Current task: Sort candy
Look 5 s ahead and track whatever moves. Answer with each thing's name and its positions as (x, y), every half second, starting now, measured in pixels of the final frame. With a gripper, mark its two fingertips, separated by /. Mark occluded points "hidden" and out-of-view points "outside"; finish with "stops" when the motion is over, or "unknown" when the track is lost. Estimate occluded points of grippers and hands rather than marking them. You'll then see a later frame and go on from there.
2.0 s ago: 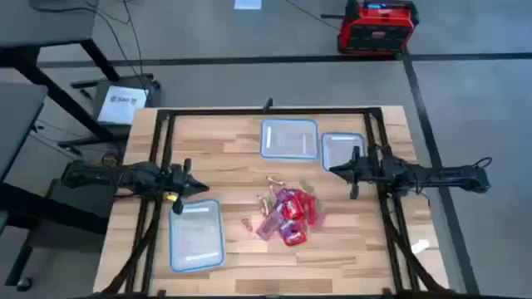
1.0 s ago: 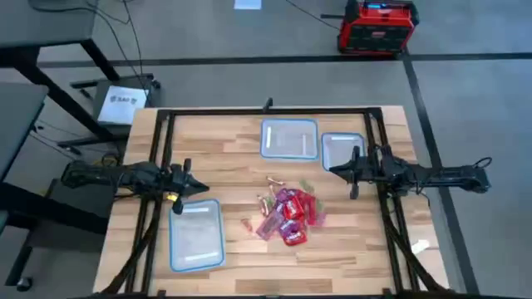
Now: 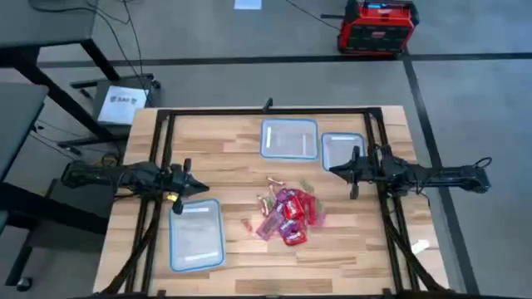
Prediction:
medium clear container with blue-rimmed lid: (288, 139) (288, 139) (288, 139) (288, 139) (288, 139) (288, 139) (288, 139) (288, 139) (264, 154) stops
left gripper: (209, 189)/(209, 188) (209, 189)/(209, 188) (209, 189)/(209, 188) (209, 189)/(209, 188) (209, 189)/(209, 188) (209, 186)/(209, 184) (210, 180)/(210, 179) (210, 174)/(210, 172) (211, 156)/(211, 154) (248, 147)/(248, 145) (248, 157)/(248, 154)
right gripper: (329, 170)/(329, 169) (329, 170)/(329, 169) (329, 169)/(329, 167) (329, 168)/(329, 166) (329, 166)/(329, 165) (335, 144)/(336, 142) (318, 124)/(319, 122) (298, 137)/(298, 135) (271, 155)/(271, 153) (284, 156)/(284, 154) (284, 155)/(284, 154)

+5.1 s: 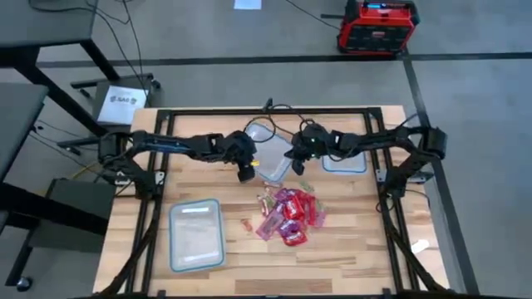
left gripper: (249, 159)/(249, 156) (241, 155)/(241, 153) (241, 165)/(241, 162) (243, 164)/(243, 162) (251, 160)/(251, 157) (250, 160)/(250, 157) (250, 160)/(250, 158) (255, 165)/(254, 159) (252, 168)/(251, 158) (248, 170)/(247, 160) (244, 171)/(242, 162)
right gripper: (284, 155)/(284, 154) (282, 173)/(282, 171) (276, 171)/(276, 168) (282, 159)/(284, 152) (290, 182)/(292, 175) (284, 184)/(286, 177) (280, 184)/(283, 175) (279, 179)/(284, 169) (280, 184)/(288, 172) (277, 169)/(283, 157) (275, 154)/(277, 143)

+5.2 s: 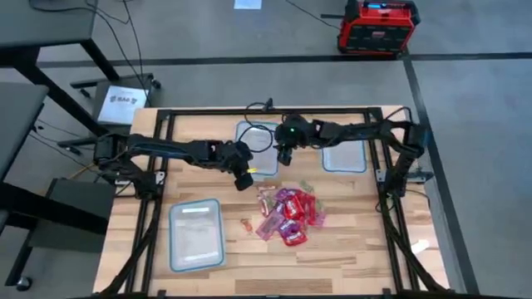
medium clear container with blue-rimmed lid: (256, 150) (259, 154) (262, 159) (262, 161) (259, 162) (258, 163) (256, 164) (256, 164) (258, 160) (258, 160) (249, 162)
right gripper: (274, 148)/(275, 137) (279, 166)/(280, 157) (284, 184)/(285, 177) (282, 190)/(284, 185) (277, 184)/(279, 177) (278, 181)/(281, 174) (280, 179)/(283, 172) (278, 183)/(281, 175) (278, 183)/(280, 176) (280, 194)/(279, 189) (279, 182)/(281, 175)

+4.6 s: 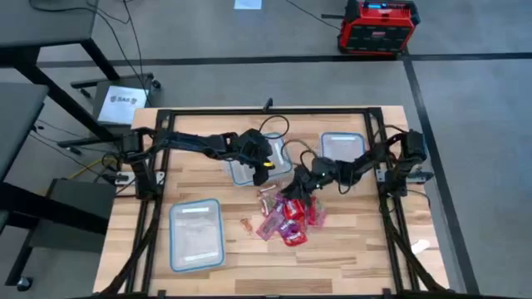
medium clear container with blue-rimmed lid: (258, 159) (248, 162) (246, 160) (254, 160) (261, 159) (259, 160) (257, 162) stops
left gripper: (250, 166)/(249, 158) (241, 166)/(241, 158) (236, 164)/(235, 156) (241, 167)/(239, 158) (246, 169)/(245, 160) (245, 170)/(243, 161) (244, 171)/(242, 162) (245, 171)/(243, 163) (248, 170)/(246, 162) stops
right gripper: (281, 196)/(279, 192) (279, 183)/(281, 176) (278, 186)/(280, 180) (278, 184)/(280, 177) (278, 181)/(281, 175) (284, 175)/(286, 170) (284, 174)/(287, 169) (282, 176)/(284, 171) stops

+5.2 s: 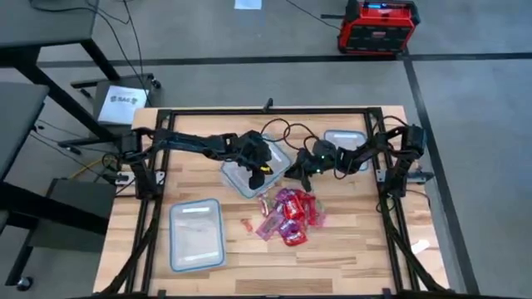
medium clear container with blue-rimmed lid: (256, 167) (253, 175) (251, 176) (250, 170) (247, 170) (244, 169) (248, 168) (254, 159) stops
left gripper: (249, 171)/(247, 163) (249, 173)/(247, 165) (250, 172)/(248, 163) (247, 168)/(246, 160) (238, 170)/(236, 161) (229, 172)/(227, 163) (233, 170)/(230, 161) (238, 161)/(235, 152) (258, 164)/(257, 150) (274, 168)/(272, 157) (277, 167)/(276, 159)
right gripper: (283, 176)/(284, 174) (281, 180)/(282, 176) (280, 186)/(280, 183) (280, 189)/(279, 186) (280, 185)/(279, 182) (279, 181)/(279, 178) (278, 175)/(280, 167) (280, 186)/(278, 178) (277, 174)/(276, 164) stops

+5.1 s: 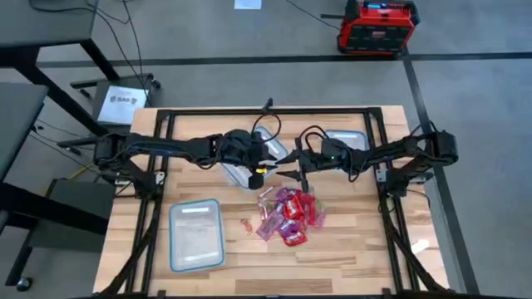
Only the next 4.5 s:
left gripper: (278, 167)/(276, 159) (282, 159)/(280, 154) (286, 152)/(284, 149) (277, 155)/(275, 150) (264, 160)/(263, 153) (252, 166)/(251, 156) (254, 166)/(253, 160) (258, 164)/(258, 159) (268, 165)/(267, 160) (264, 166)/(264, 161)
right gripper: (276, 173)/(275, 164) (276, 167)/(276, 158) (275, 162)/(277, 152) (278, 166)/(279, 157) (281, 172)/(283, 164) (284, 179)/(286, 171) (280, 169)/(283, 163) (279, 174)/(283, 169) stops

